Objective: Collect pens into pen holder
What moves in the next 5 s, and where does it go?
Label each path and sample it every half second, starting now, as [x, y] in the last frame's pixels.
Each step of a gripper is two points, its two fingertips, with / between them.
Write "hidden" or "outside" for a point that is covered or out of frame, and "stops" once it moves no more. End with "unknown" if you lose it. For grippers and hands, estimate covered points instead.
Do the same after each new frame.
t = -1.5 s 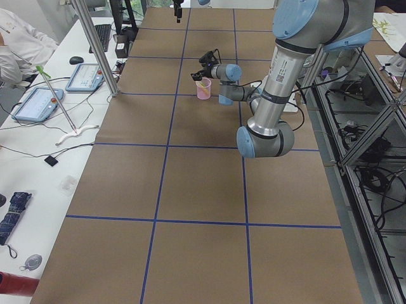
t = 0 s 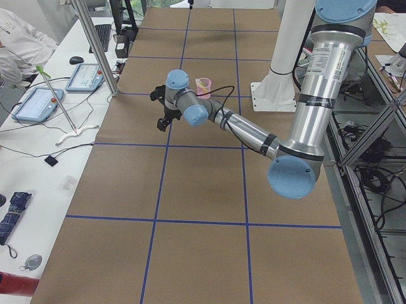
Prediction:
robot's left gripper: [164, 131]/[177, 120] [156, 174]/[171, 159] [177, 218]/[185, 196] [192, 229]/[197, 205] [195, 231]/[199, 208] [196, 231]/[200, 208] stops
robot's right gripper: [191, 9]/[189, 3] [198, 8]/[197, 2] stops

